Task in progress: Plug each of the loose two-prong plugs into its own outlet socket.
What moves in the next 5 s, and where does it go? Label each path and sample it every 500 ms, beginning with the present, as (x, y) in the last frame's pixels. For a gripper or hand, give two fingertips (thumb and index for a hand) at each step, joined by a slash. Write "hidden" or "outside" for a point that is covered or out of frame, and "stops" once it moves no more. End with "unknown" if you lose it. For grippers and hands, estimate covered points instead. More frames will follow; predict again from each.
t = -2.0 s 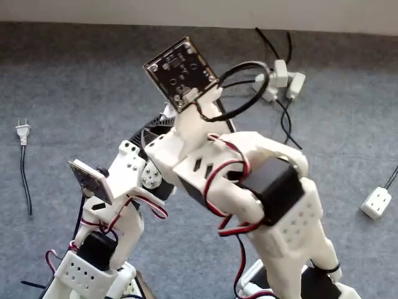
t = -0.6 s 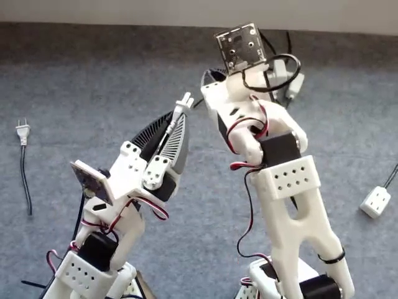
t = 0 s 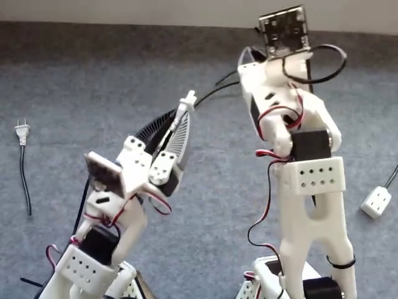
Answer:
white two-prong plug with black cord: (181, 112) (173, 111) (155, 128) (162, 127) (168, 126) (172, 128) (175, 132) (173, 134) (173, 135) (172, 138) (168, 147)
white outlet socket with black cord: hidden hidden (165, 146) (165, 146) (165, 146) (165, 146) (165, 146) (165, 147) (165, 147) (163, 150) (158, 159)
left gripper: (178, 108)/(189, 111) (170, 109)/(180, 111) (152, 130)/(159, 131) (157, 131)/(164, 132) (162, 132)/(169, 134) (165, 134)/(173, 136) (168, 136)/(176, 138) (166, 138)/(174, 140) (166, 138)/(175, 140) (165, 141)/(174, 143) (162, 148)/(172, 149)
right gripper: (246, 48)/(254, 49) (256, 38)/(264, 39) (252, 38)/(261, 39) (260, 36)/(268, 37) (267, 34)/(275, 35) stops

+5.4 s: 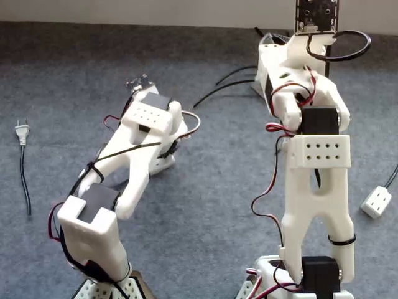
white two-prong plug with black cord: (165, 153) (165, 156) (164, 148) (162, 146) (160, 143) (154, 145) (141, 152) (127, 159) (175, 115) (223, 72) (261, 40)
white outlet socket with black cord: (153, 165) (151, 161) (151, 161) (151, 161) (151, 162) (148, 163) (143, 164) (138, 166) (186, 128) (234, 90) (271, 59)
left gripper: (160, 154)/(170, 154) (158, 156)/(193, 154) (127, 100)/(172, 100) (92, 110)/(137, 109) (56, 121)/(102, 118) (34, 129)/(82, 125) (35, 131)/(84, 129) (36, 134)/(85, 132) (38, 136)/(87, 134) (40, 138)/(89, 136) (44, 142)/(91, 137)
right gripper: (269, 34)/(277, 35) (269, 34)/(277, 35) (269, 34)/(277, 35) (231, 88)/(236, 78) (194, 142)/(194, 122) (167, 175)/(166, 150) (157, 175)/(157, 154) (146, 175)/(148, 158) (191, 136)/(196, 121) (236, 97)/(245, 83) (272, 63)/(284, 50)

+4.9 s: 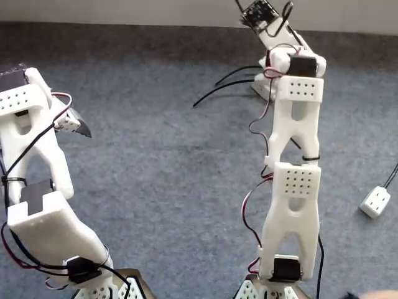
white two-prong plug with black cord: (261, 37) (261, 49) (263, 38) (264, 24) stops
white outlet socket with black cord: (272, 59) (268, 59) (262, 50) (259, 44) stops
left gripper: (42, 140)/(91, 137) (48, 148)/(93, 139) (51, 151)/(93, 140) (59, 157)/(94, 142) (72, 166)/(96, 147) stops
right gripper: (272, 65)/(284, 53) (270, 55)/(284, 40) (284, 49)/(309, 29) (308, 47)/(340, 26) outside outside outside (392, 204)/(382, 172) (386, 207)/(370, 186) (385, 206)/(367, 188) (385, 206)/(367, 189)
human hand: outside (323, 298)/(295, 287) (336, 298)/(308, 292) outside outside outside outside outside outside outside outside

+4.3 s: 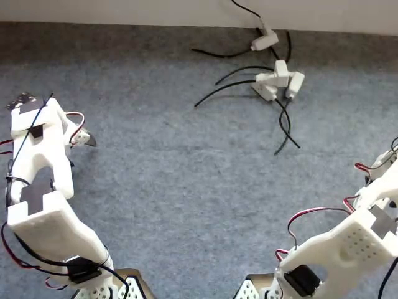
white outlet socket with black cord: (378, 199) (378, 198) (377, 197) (362, 187) (288, 138) (241, 133) (201, 139) (161, 145) (153, 146) stops
left gripper: (74, 166)/(96, 146) (74, 166)/(96, 146) (74, 166)/(96, 146) (74, 166)/(96, 146) (74, 166)/(96, 146) (75, 165)/(97, 145) (75, 164)/(98, 144) (76, 163)/(99, 143) (75, 160)/(98, 141) (52, 144)/(77, 125) (17, 126)/(43, 108)
right gripper: (386, 207)/(367, 188) (385, 206)/(367, 189) (384, 205)/(367, 190) (369, 193)/(353, 181) (297, 139)/(281, 133) (250, 135)/(233, 129) (209, 143)/(192, 137) (169, 152)/(151, 145) (164, 119)/(143, 118) (184, 85)/(162, 88) (210, 72)/(190, 75)

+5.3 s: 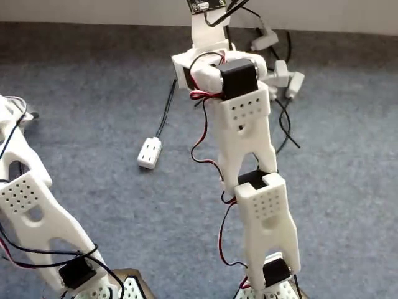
left gripper: (14, 132)/(38, 115) (14, 134)/(39, 119) (12, 137)/(42, 133) (5, 137)/(30, 135) (5, 135)/(27, 131) (5, 134)/(24, 128) (3, 136)/(16, 132) (3, 137)/(17, 134) (7, 138)/(22, 134) (17, 135)/(40, 129) (25, 133)/(51, 126)
right gripper: (211, 72)/(190, 75) (211, 72)/(190, 75) (211, 72)/(190, 75) (211, 72)/(190, 75) (211, 77)/(190, 80) (210, 83)/(190, 86) (210, 84)/(190, 87) (214, 83)/(193, 86) (228, 78)/(208, 81) (229, 78)/(209, 81) (235, 77)/(215, 79)

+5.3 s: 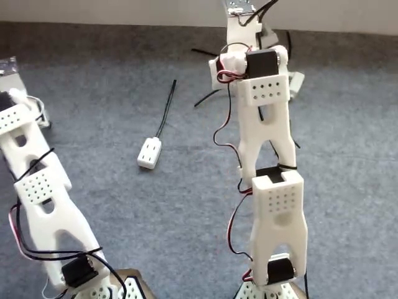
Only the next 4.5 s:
white two-prong plug with black cord: (32, 148) (37, 146) (61, 104) (96, 72) (157, 100) (162, 122) (187, 128) (199, 130) (199, 130) hidden
left gripper: (30, 131)/(51, 125) (36, 128)/(52, 123) (56, 81)/(68, 79) (89, 42)/(99, 42) (152, 57)/(164, 59) (158, 96)/(172, 98) (179, 111)/(195, 113) (188, 117)/(205, 117) (188, 117)/(205, 117) (179, 110)/(195, 112)
right gripper: (244, 75)/(224, 77) (255, 73)/(235, 73) (272, 73)/(252, 72) (282, 73)/(262, 72) (284, 73)/(264, 72) (287, 72)/(267, 70) (289, 59)/(270, 57) (272, 49)/(252, 49) (243, 55)/(224, 56) (188, 98)/(175, 101)

